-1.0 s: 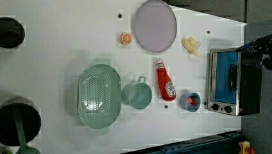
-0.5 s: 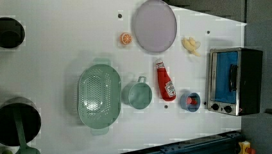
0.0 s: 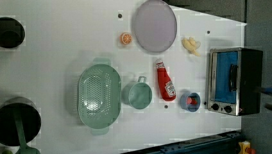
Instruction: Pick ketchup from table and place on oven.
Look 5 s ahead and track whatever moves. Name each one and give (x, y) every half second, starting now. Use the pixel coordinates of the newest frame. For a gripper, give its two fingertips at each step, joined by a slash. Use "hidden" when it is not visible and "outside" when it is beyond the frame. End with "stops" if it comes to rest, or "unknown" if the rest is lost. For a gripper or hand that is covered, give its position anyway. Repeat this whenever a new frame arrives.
red ketchup bottle: (166, 82) (166, 82) (166, 82) (168, 82) (172, 82) (189, 83) (230, 84) (264, 78) (271, 82) (270, 85) (261, 82)
robot gripper: (254, 89)/(258, 91) (188, 94)/(191, 94) (174, 87)/(173, 87) (169, 87)/(169, 86) (167, 88)/(168, 88) (179, 90)/(182, 90) (217, 93)/(220, 93) (251, 84)/(253, 85) (266, 86)/(269, 87) (262, 84)/(265, 87) (255, 79)/(258, 82)

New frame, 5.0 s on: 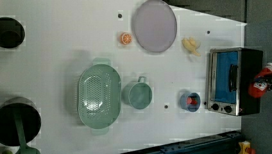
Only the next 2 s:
red ketchup bottle: (261, 82) (258, 81) stops
robot gripper: (255, 79)/(258, 82) (258, 76)/(263, 83) (261, 74)/(268, 84) outside outside

